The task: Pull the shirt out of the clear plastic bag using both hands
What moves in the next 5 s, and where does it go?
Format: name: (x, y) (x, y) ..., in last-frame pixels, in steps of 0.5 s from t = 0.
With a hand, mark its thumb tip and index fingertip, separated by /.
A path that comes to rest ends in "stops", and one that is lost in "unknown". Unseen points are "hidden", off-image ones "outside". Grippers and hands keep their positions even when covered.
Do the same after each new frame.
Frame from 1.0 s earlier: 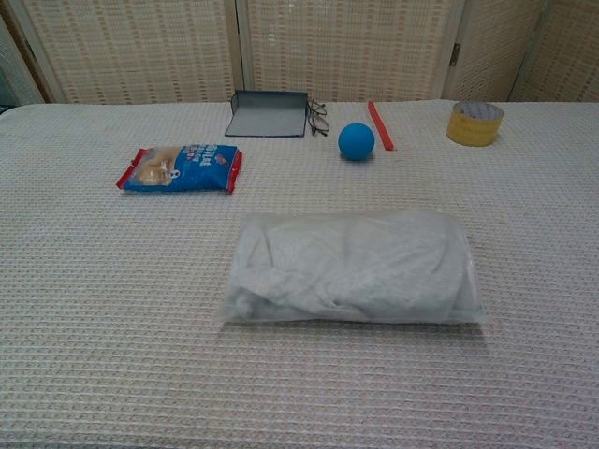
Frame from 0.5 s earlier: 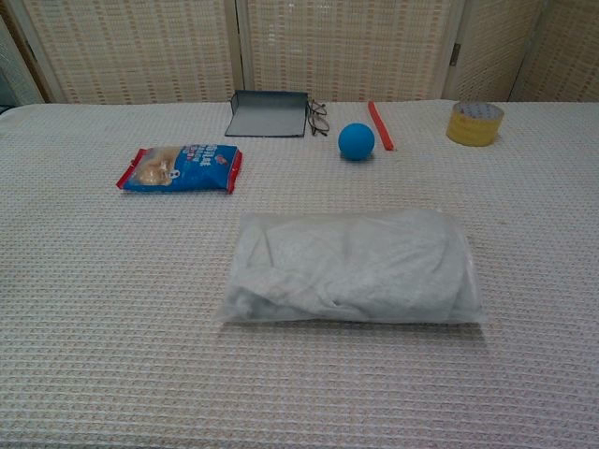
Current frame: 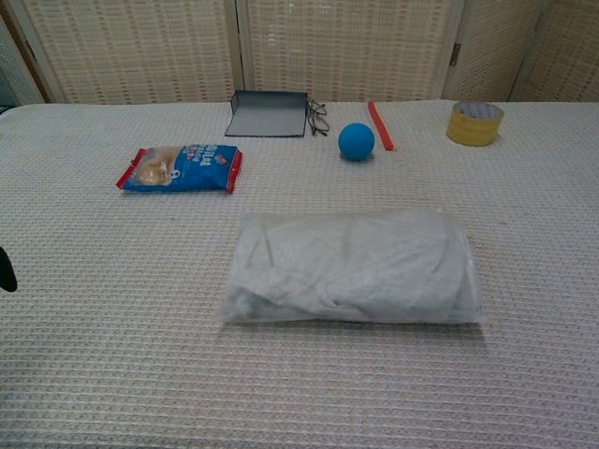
left robot hand: (0, 357)/(12, 289) (109, 356)/(133, 303) (167, 324)/(179, 297) (219, 340)/(231, 299) (227, 331)/(234, 299) (235, 314)/(234, 301) (238, 310)/(234, 304) (238, 308)/(234, 303) (231, 299)/(227, 294) (229, 294)/(225, 287) (227, 290)/(223, 284)
right robot hand: outside outside outside outside outside outside outside (575, 277)/(552, 244) (521, 268)/(505, 239) (491, 260)/(479, 233) (464, 261)/(454, 237)

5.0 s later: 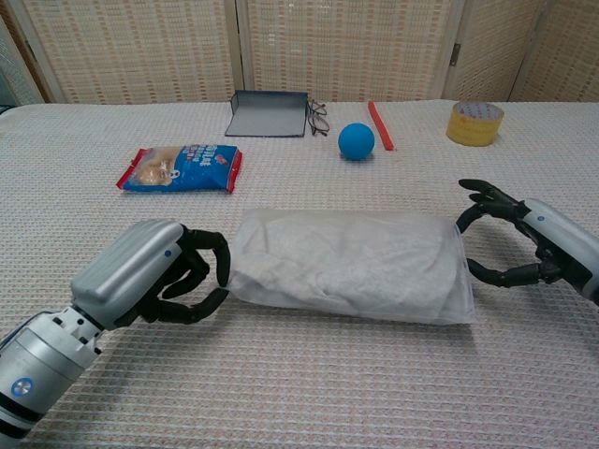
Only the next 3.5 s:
clear plastic bag: (350, 266) (350, 264) (347, 260) (334, 254) (284, 248) (218, 241) (215, 243) (205, 247)
light grey shirt: (347, 265) (347, 263) (346, 260) (354, 256) (418, 261) (491, 254) (505, 254) (510, 259)
left robot hand: (227, 290)/(223, 284) (229, 287)/(224, 281) (225, 279)/(221, 274) (205, 266)/(201, 260) (156, 244)/(153, 238) (87, 230)/(84, 224) (82, 237)/(93, 171) (60, 228)/(73, 127)
right robot hand: (464, 261)/(454, 237) (446, 267)/(440, 244) (450, 254)/(448, 244) (489, 236)/(492, 224) (571, 208)/(573, 196) outside outside outside

